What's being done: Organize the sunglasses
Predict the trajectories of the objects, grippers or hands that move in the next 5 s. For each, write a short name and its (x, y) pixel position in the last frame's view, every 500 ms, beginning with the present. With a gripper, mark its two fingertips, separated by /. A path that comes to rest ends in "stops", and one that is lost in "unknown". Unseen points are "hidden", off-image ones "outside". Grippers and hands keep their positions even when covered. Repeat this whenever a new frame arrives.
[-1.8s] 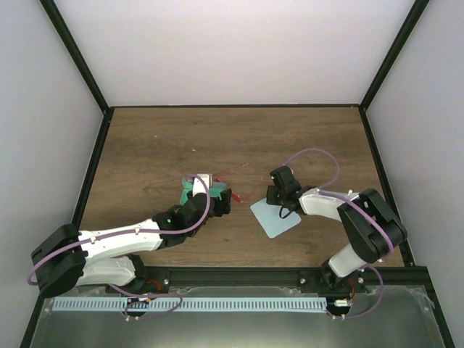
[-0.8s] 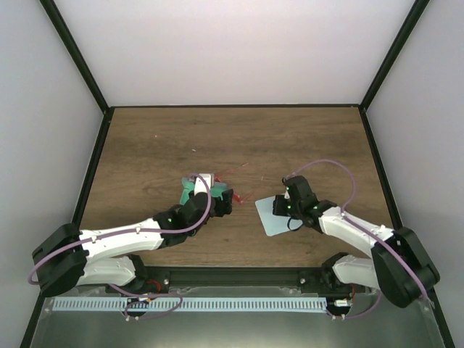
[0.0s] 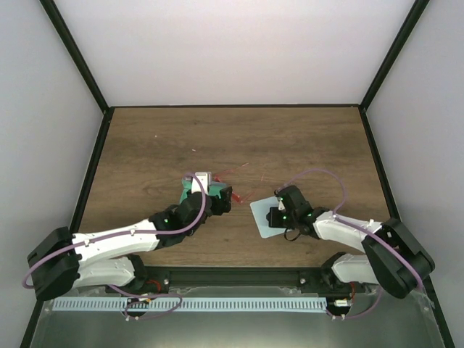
light blue cleaning cloth: (273, 217) (271, 217) (269, 218) (267, 219) (265, 220) stops
robot's left gripper: (209, 186)/(231, 188) (208, 186)/(231, 188) (208, 187)/(231, 188) (208, 187)/(231, 188) (210, 188)/(234, 191) (228, 199)/(249, 203) (241, 198)/(261, 201) (237, 187)/(257, 190) (245, 197)/(260, 200) stops
robot's right gripper: (267, 217)/(267, 217) (263, 214)/(264, 214) (273, 223)/(275, 223) (264, 226)/(266, 226) (265, 226)/(267, 226) (265, 201)/(271, 202) (266, 202)/(273, 202) (267, 202)/(274, 202) (275, 199)/(282, 200) stops

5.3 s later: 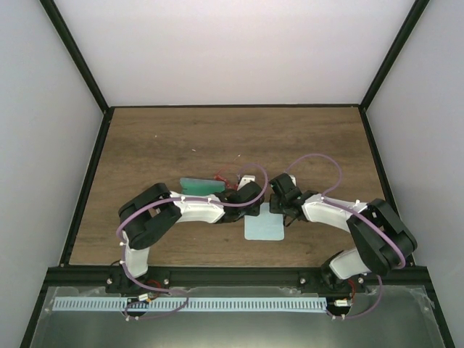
robot's left gripper: (247, 200)/(258, 201) (246, 200)/(259, 202) (240, 201)/(252, 203) (245, 204)/(249, 204) (247, 204)/(248, 204) (247, 204)/(248, 204) (248, 204)/(248, 204) (251, 209)/(251, 209) (250, 208)/(251, 208) (251, 215)/(251, 215) (248, 216)/(248, 216)
robot's right gripper: (277, 202)/(279, 202) (277, 202)/(277, 202) (277, 202)/(277, 202) (276, 202)/(276, 202) (276, 203)/(276, 203) (276, 204)/(276, 204) (275, 205)/(275, 205) (275, 207)/(275, 207) (277, 211)/(277, 211) stops

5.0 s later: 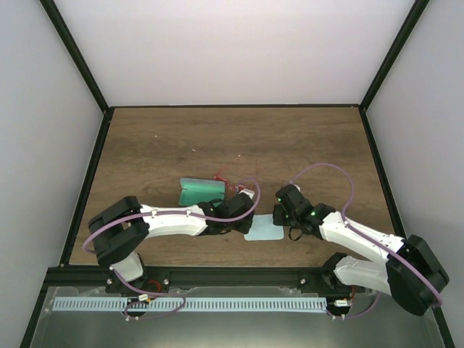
robot's left gripper: (248, 216)/(248, 216) (250, 218)/(250, 218) (249, 220)/(250, 220) (249, 222)/(249, 222) (248, 226)/(248, 226) (248, 227)/(248, 227) (250, 229)/(250, 229) (247, 227)/(250, 228) (243, 224)/(251, 228) (243, 228)/(251, 232) (243, 228)/(251, 231)
robot's right gripper: (278, 213)/(278, 213) (278, 216)/(278, 216) (276, 218)/(276, 218) (276, 219)/(276, 219) (278, 220)/(278, 220) (277, 221)/(277, 221) (278, 221)/(278, 221) (278, 222)/(278, 222) (272, 221)/(284, 222) (274, 225)/(285, 226) (275, 226)/(279, 226)

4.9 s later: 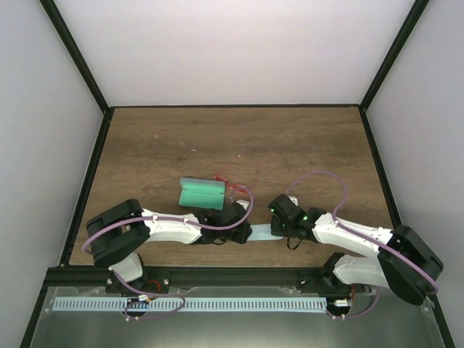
robot's left gripper: (243, 228)/(251, 231) (242, 228)/(253, 232) (231, 228)/(246, 231) (240, 230)/(254, 233) (245, 233)/(251, 234) (246, 233)/(252, 234) (246, 233)/(253, 234) (246, 232)/(253, 234) (246, 232)/(251, 233) (249, 230)/(249, 230) (240, 228)/(240, 228)
robot's right gripper: (275, 226)/(280, 226) (275, 226)/(279, 226) (273, 226)/(278, 227) (272, 226)/(278, 226) (273, 226)/(277, 226) (274, 227)/(275, 227) (271, 224)/(279, 225) (272, 227)/(282, 228) (275, 226)/(276, 226) (275, 227)/(275, 227) (269, 224)/(269, 224)

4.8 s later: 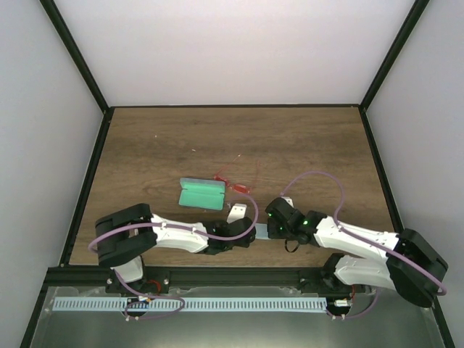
light blue cleaning cloth: (262, 231) (253, 226) (242, 215) hidden hidden hidden hidden hidden hidden hidden hidden
robot's left gripper: (245, 229)/(245, 229) (235, 224)/(236, 224) (226, 210)/(226, 210) (210, 197)/(210, 197) (200, 195)/(200, 195) (188, 193)/(188, 193) (190, 195)/(190, 195) (194, 194)/(194, 194) (196, 195)/(197, 195) stops
robot's right gripper: (273, 227)/(273, 227) (261, 219)/(261, 219) (249, 209)/(249, 209) (230, 198)/(230, 198) (217, 190)/(217, 190) (215, 196)/(215, 196) (215, 197)/(215, 197) (219, 201)/(219, 201) (222, 200)/(222, 200) (227, 197)/(227, 197) (223, 198)/(223, 198)

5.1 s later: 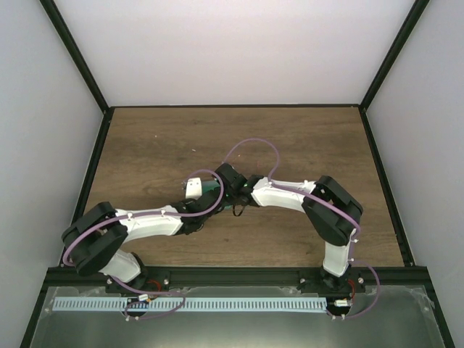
robot's left gripper: (196, 198)/(196, 198) (194, 199)/(194, 199) (194, 200)/(194, 200) (189, 201)/(196, 200) (188, 200)/(195, 199) (193, 197)/(200, 197) (197, 202)/(204, 201) (194, 202)/(205, 201) (193, 195)/(215, 193) (186, 193)/(210, 190) (180, 178)/(204, 171)
robot's right gripper: (220, 197)/(220, 197) (221, 197)/(221, 197) (221, 199)/(221, 199) (222, 199)/(222, 199) (217, 197)/(224, 195) (221, 197)/(221, 197) (220, 204)/(220, 204) (226, 193)/(228, 192) (248, 176)/(264, 177) (260, 162)/(283, 164) (265, 165)/(287, 169)

